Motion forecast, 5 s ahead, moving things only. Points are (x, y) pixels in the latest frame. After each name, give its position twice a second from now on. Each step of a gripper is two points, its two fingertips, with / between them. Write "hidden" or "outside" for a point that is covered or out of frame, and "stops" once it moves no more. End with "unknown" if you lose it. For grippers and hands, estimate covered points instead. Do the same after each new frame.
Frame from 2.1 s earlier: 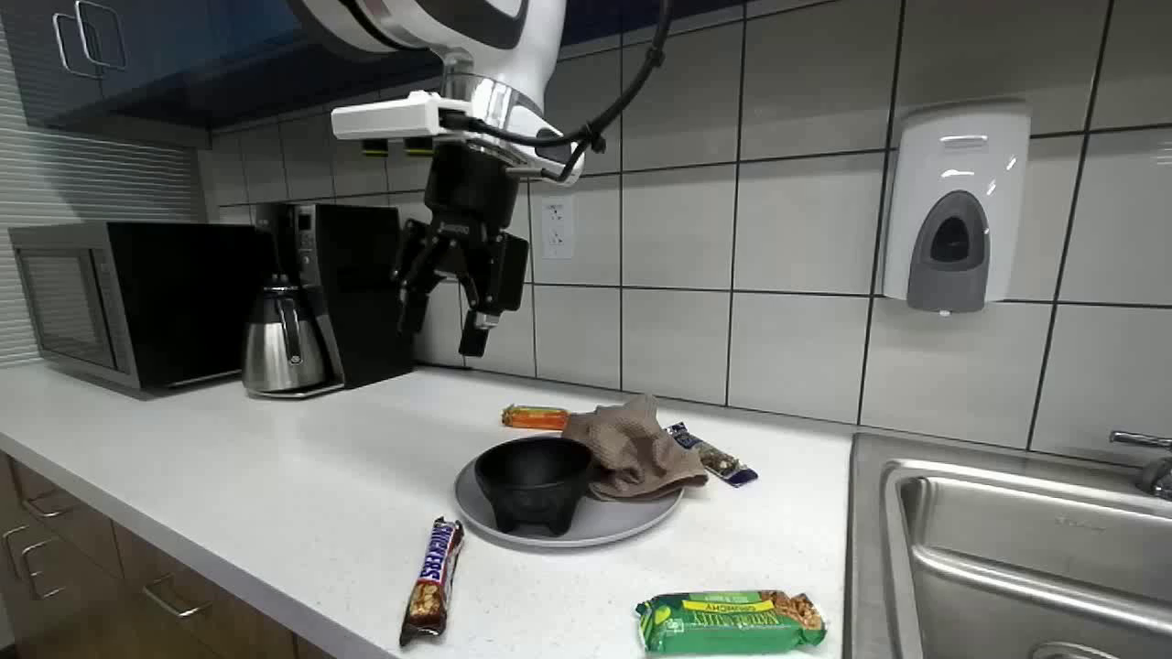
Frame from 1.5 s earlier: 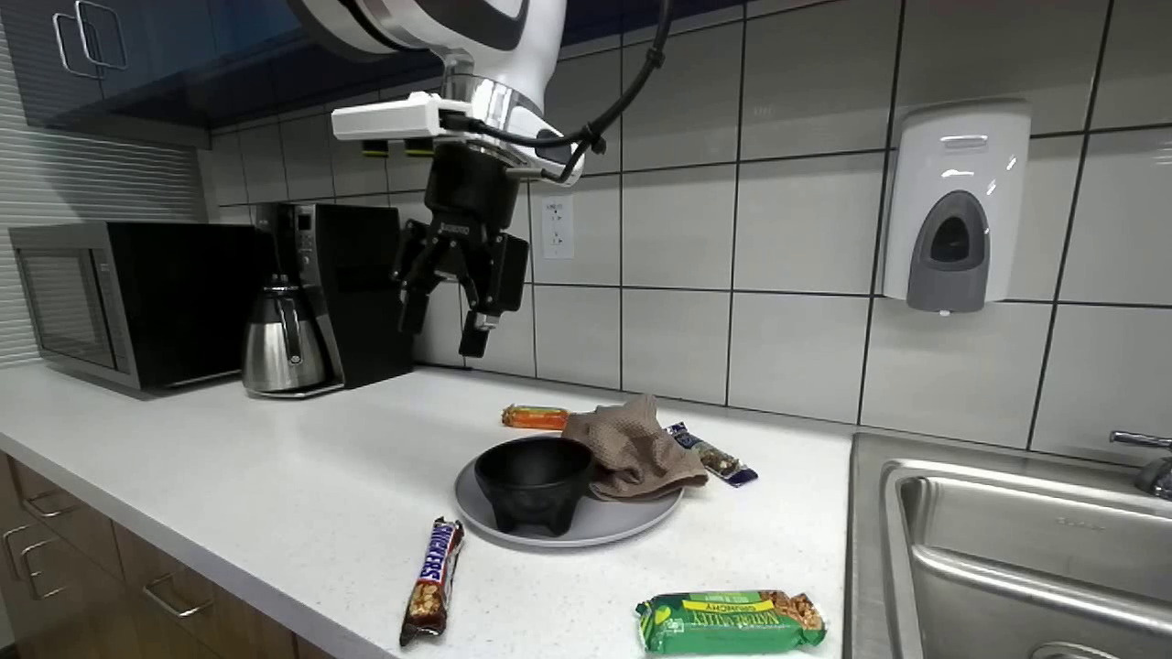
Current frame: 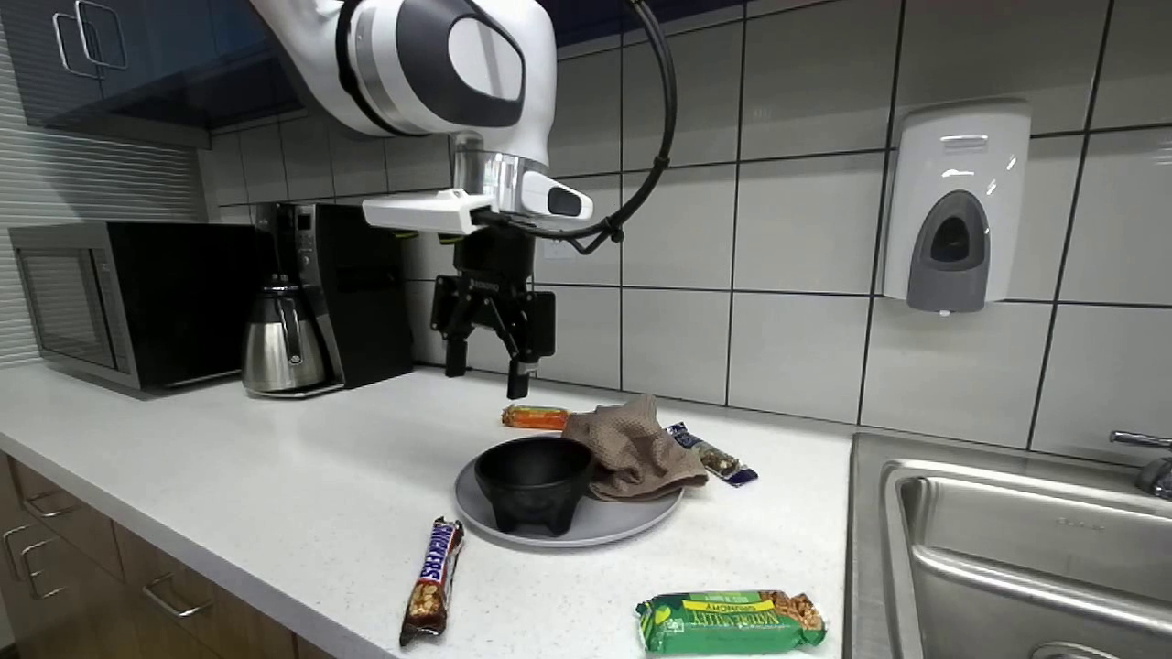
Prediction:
black footed bowl: (535, 483) (535, 483) (535, 483) (535, 483) (535, 483) (546, 476) (535, 463) (510, 449) (478, 429) (442, 414) (411, 416)
gripper: (517, 396)/(456, 377) (530, 425)/(468, 406) (529, 448)/(467, 430) (530, 464)/(468, 445) (525, 477)/(477, 462) (511, 476)/(499, 472) (518, 453)/(512, 452) (486, 443)/(480, 442) (446, 426)/(441, 425) (415, 409)/(410, 409) (380, 409)/(376, 409)

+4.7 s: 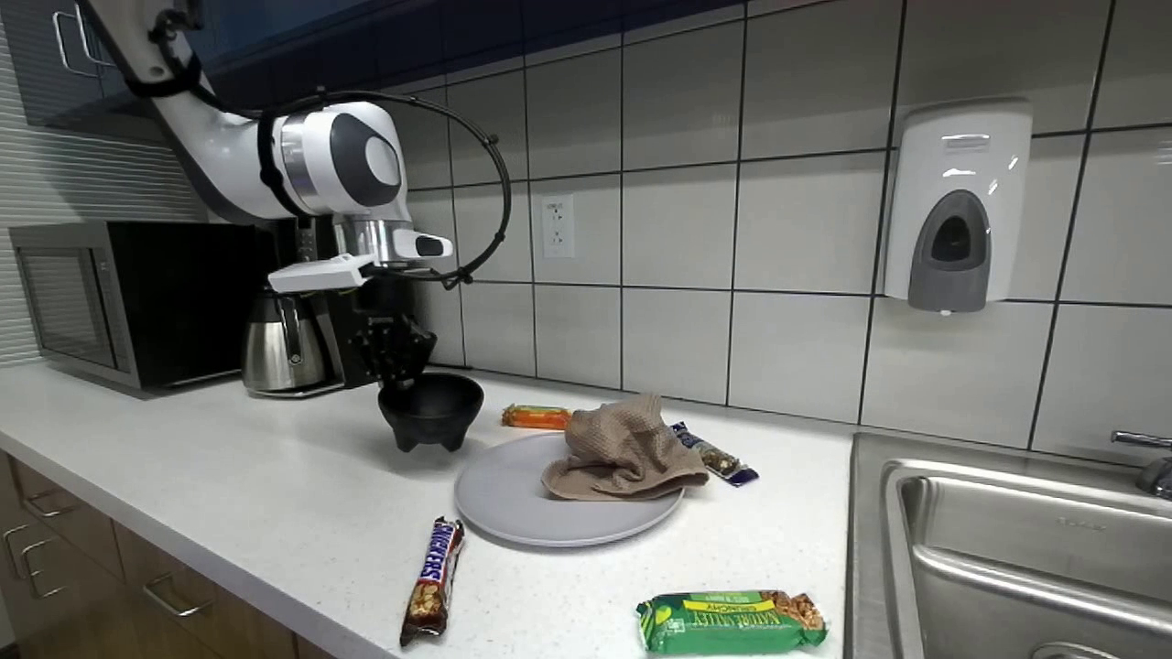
black footed bowl: (430, 410) (401, 420) (377, 428) stops
gripper: (403, 407)/(398, 406) (370, 413)/(365, 413) (348, 424)/(342, 425) (354, 421)/(331, 422) (375, 395)/(325, 395) (400, 359)/(354, 354) (444, 346)/(399, 338) (483, 351)/(436, 343) (515, 366)/(465, 357) (563, 380)/(509, 368) (598, 401)/(542, 387)

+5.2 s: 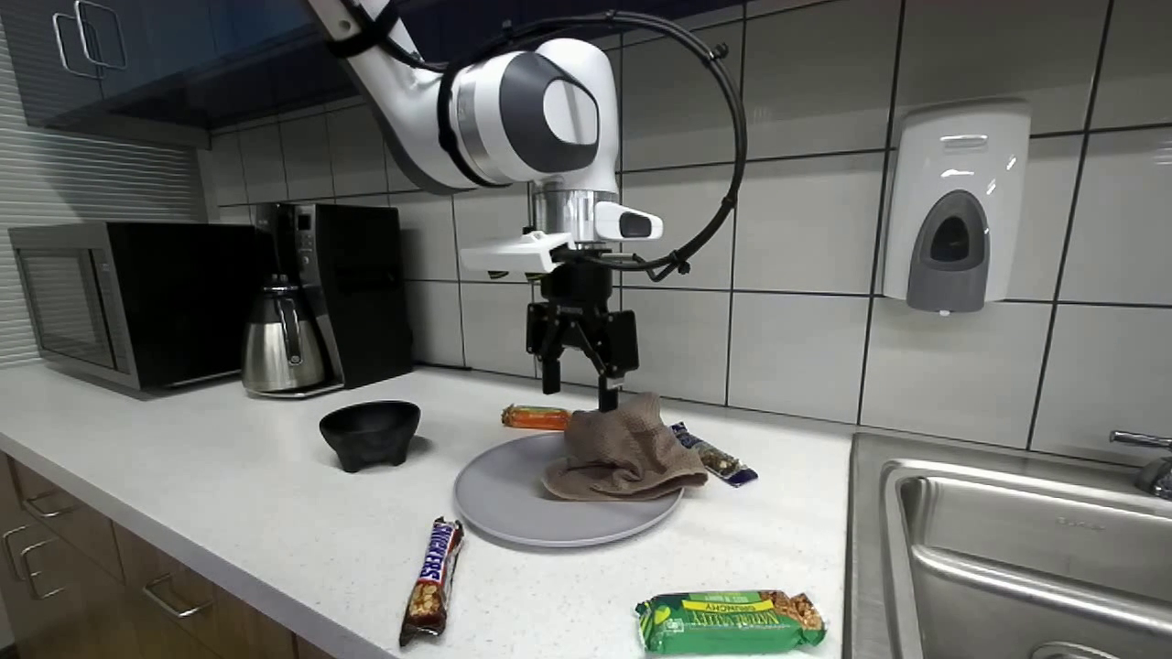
brown cloth: (624, 452) (624, 452) (624, 452) (624, 452) (624, 456) (625, 453) (627, 444) (643, 428) (688, 417) (727, 412) (764, 411)
gripper: (608, 410)/(552, 395) (624, 418)/(569, 403) (641, 426)/(587, 412) (650, 436)/(598, 421) (632, 452)/(612, 445) (624, 444)/(622, 443) (626, 406)/(624, 406) (638, 373)/(635, 373) (675, 359)/(672, 358) (715, 351)/(712, 350) (754, 358)/(751, 357)

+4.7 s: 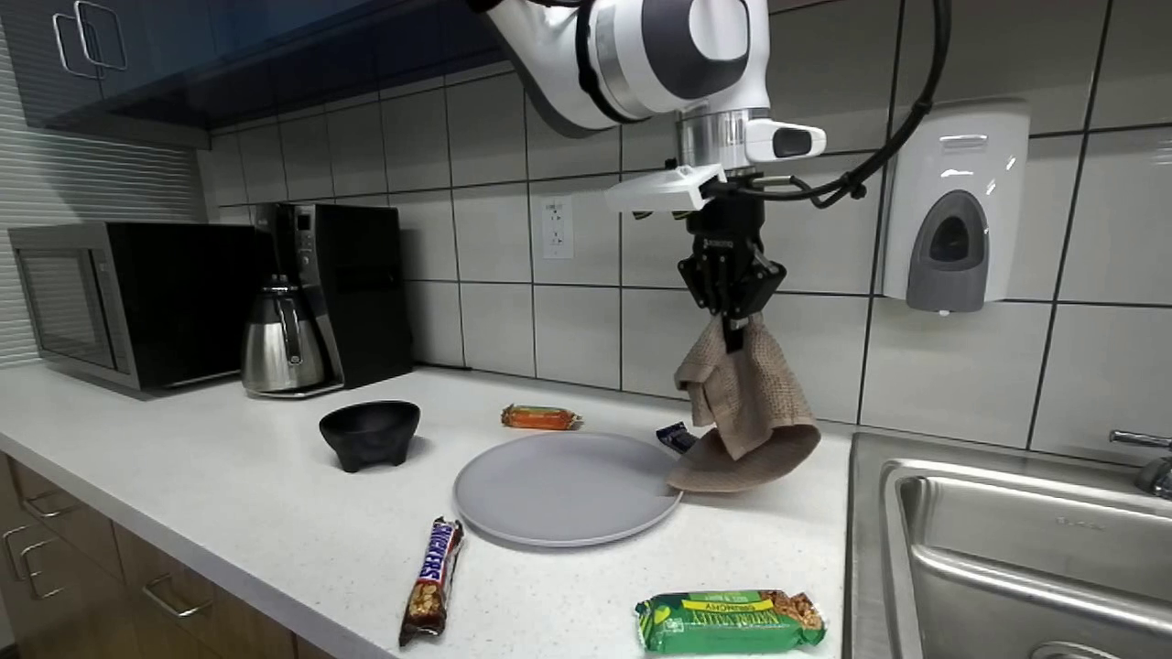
brown cloth: (745, 410) (780, 412) (814, 413) (824, 414) (828, 419) (834, 434) stops
gripper: (733, 352)/(731, 351) (771, 361)/(768, 360) (795, 360)/(792, 359) (802, 364)/(799, 363) (807, 369)/(803, 368) (825, 368)/(788, 360) (820, 364)/(763, 352) (797, 370)/(740, 356) (765, 382)/(714, 366) (731, 402)/(693, 383) (714, 401)/(692, 380)

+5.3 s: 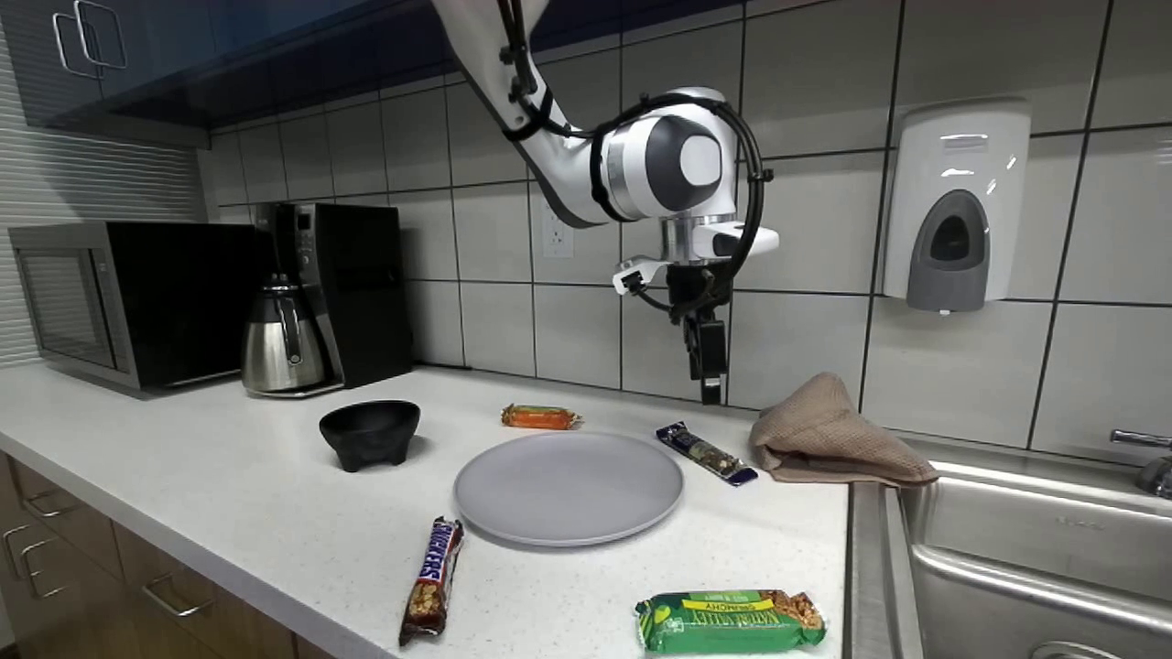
dark blue snack bar: (707, 454) (707, 454) (707, 454) (707, 454) (707, 454) (707, 451) (705, 446) (695, 440) (676, 420) (666, 414) (657, 410)
gripper: (714, 406)/(698, 383) (706, 418)/(699, 393) (701, 436)/(701, 408) (702, 454)/(707, 424) (702, 462)/(710, 430) (701, 467)/(709, 438) (705, 461)/(709, 449) (695, 453)/(698, 442) (677, 431)/(679, 421) (668, 413)/(671, 403) (662, 415)/(664, 404)

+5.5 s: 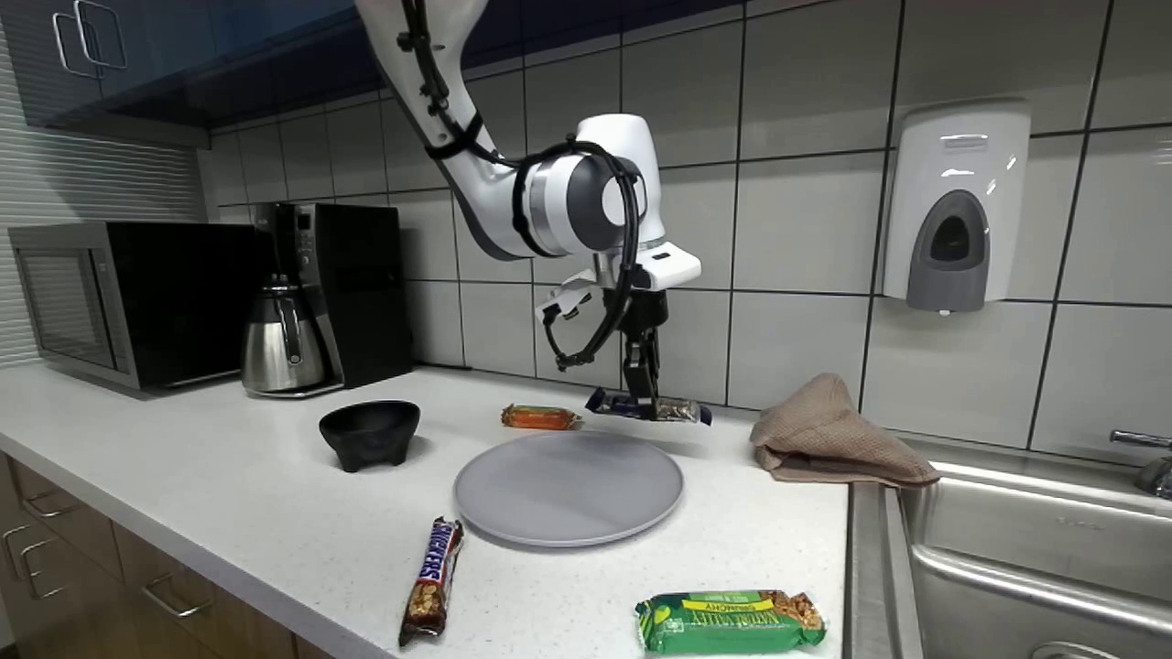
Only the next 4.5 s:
dark blue snack bar: (648, 406) (636, 425) (625, 439) (618, 447) (613, 461) stops
gripper: (650, 420)/(651, 409) (635, 434)/(636, 423) (628, 454)/(628, 442) (618, 456)/(619, 444) (617, 461)/(618, 438) (622, 451)/(621, 419) (642, 447)/(632, 416) (657, 459)/(642, 425) (669, 479)/(653, 441) (684, 509)/(669, 464)

